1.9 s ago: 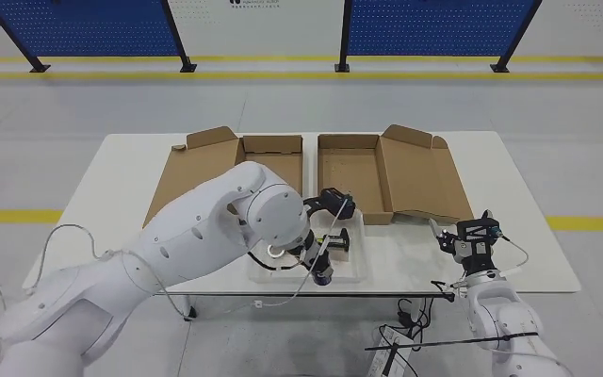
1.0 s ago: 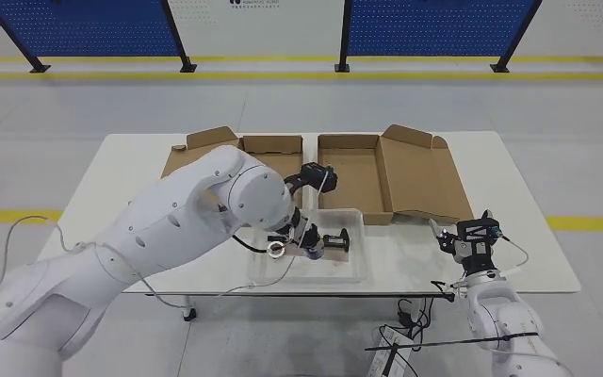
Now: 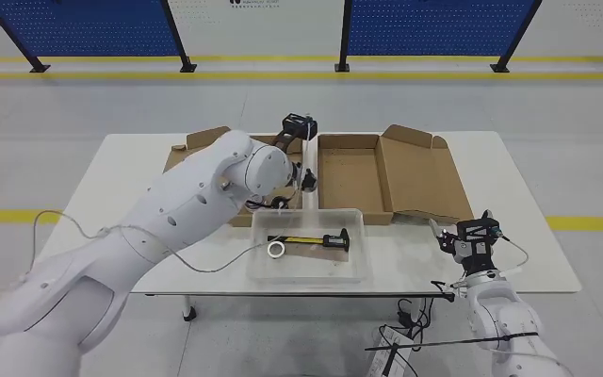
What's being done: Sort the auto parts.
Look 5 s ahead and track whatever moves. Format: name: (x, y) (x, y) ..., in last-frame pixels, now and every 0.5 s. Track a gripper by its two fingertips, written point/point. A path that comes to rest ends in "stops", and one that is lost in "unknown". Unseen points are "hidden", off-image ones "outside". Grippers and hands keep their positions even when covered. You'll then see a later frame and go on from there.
dark blue spray can: (305, 180) (305, 178) (300, 170) (294, 172) (289, 180) (288, 184) (286, 189) stops
robot's left gripper: (299, 176)/(317, 184) (300, 174)/(318, 181) (294, 165)/(311, 169) (288, 167)/(306, 167) (284, 177)/(301, 177) (282, 185)/(299, 183) (281, 187)/(298, 185) (266, 185)/(311, 181) (276, 156)/(323, 157) (282, 124)/(332, 132) (250, 138)/(306, 151)

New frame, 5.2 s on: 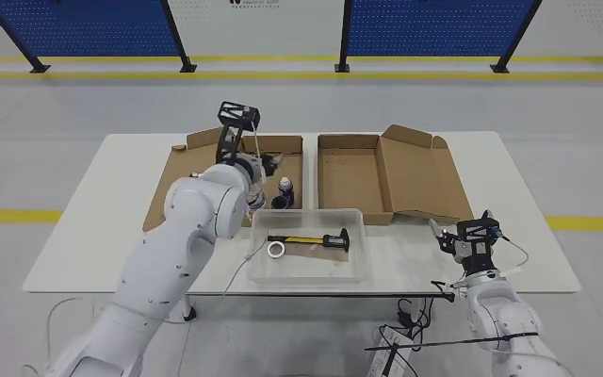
robot's left gripper: (229, 145)/(288, 162) (194, 176)/(256, 193) (148, 193)/(215, 201) (141, 198)/(208, 203) stops
robot's right gripper: (424, 222)/(484, 213) (424, 222)/(484, 213) (424, 222)/(484, 213) (424, 222)/(484, 213) (403, 220)/(462, 205) (348, 230)/(402, 200) (321, 246)/(370, 223) (301, 245)/(349, 225) (297, 242)/(346, 233) (292, 241)/(342, 232) (282, 237)/(331, 227)

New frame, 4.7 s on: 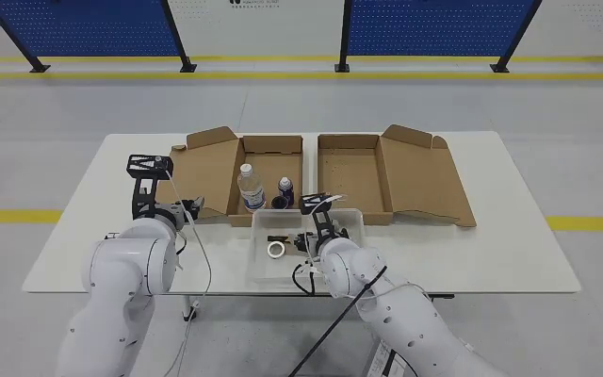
white tape roll: (276, 249) (276, 249) (276, 249) (276, 249) (276, 249) hidden hidden hidden hidden hidden (285, 237)
robot's right gripper: (286, 239)/(335, 229) (282, 237)/(331, 227) (281, 237)/(330, 226) (279, 241)/(329, 229) (283, 245)/(320, 237) (277, 249)/(310, 241) (278, 249)/(300, 243) (275, 250)/(297, 244) (279, 251)/(292, 247) (281, 245)/(282, 244) (288, 237)/(289, 237)

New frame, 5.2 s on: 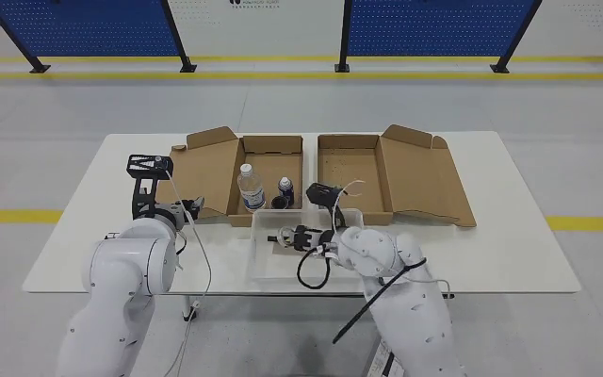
white tape roll: (285, 237) (290, 236) (309, 212) (332, 187) (363, 170) (363, 182) hidden hidden hidden hidden (354, 203)
robot's right gripper: (290, 238)/(291, 238) (289, 238)/(290, 239) (286, 239)/(286, 240) (338, 186)/(339, 186) (366, 170)/(367, 171) (367, 186)/(367, 186) (358, 194)/(359, 194) (357, 200)/(358, 200) (358, 204)/(359, 204) (358, 204)/(359, 205) (344, 195)/(370, 198)

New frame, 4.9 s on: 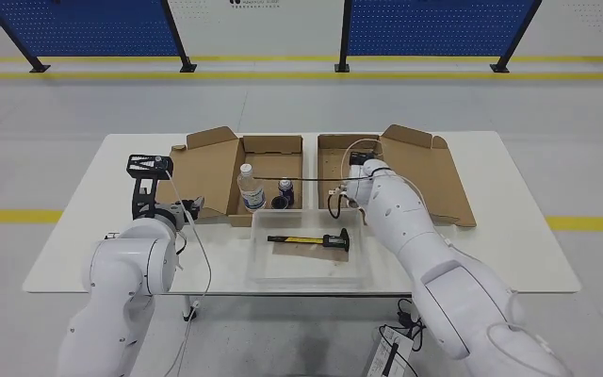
robot's right gripper: (345, 199)/(369, 202) (332, 168)/(369, 164) (337, 206)/(382, 185) (320, 261)/(352, 219) (312, 272)/(335, 226) (310, 273)/(331, 227) (312, 275)/(330, 228) (320, 271)/(332, 224) (321, 268)/(329, 233) stops

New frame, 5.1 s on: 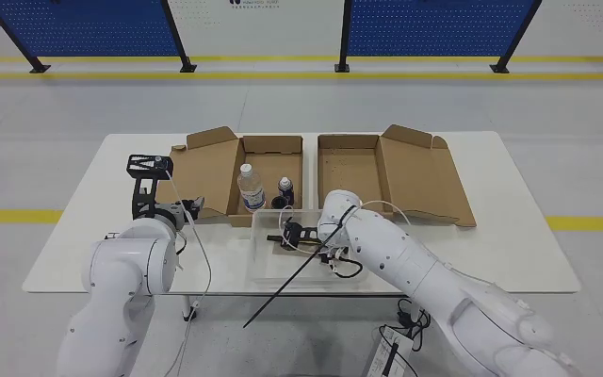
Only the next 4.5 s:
black and yellow digital caliper: (312, 242) (307, 253) (306, 260) (307, 257) (308, 254) (309, 251) (310, 248) (310, 248) (305, 250) (294, 253)
robot's right gripper: (323, 267)/(329, 236) (321, 271)/(325, 249) (325, 270)/(328, 256) (316, 258)/(316, 258) (315, 260)/(321, 242) (319, 260)/(325, 242) (321, 264)/(329, 243) (324, 264)/(329, 250) (320, 263)/(323, 252) (311, 264)/(314, 253)

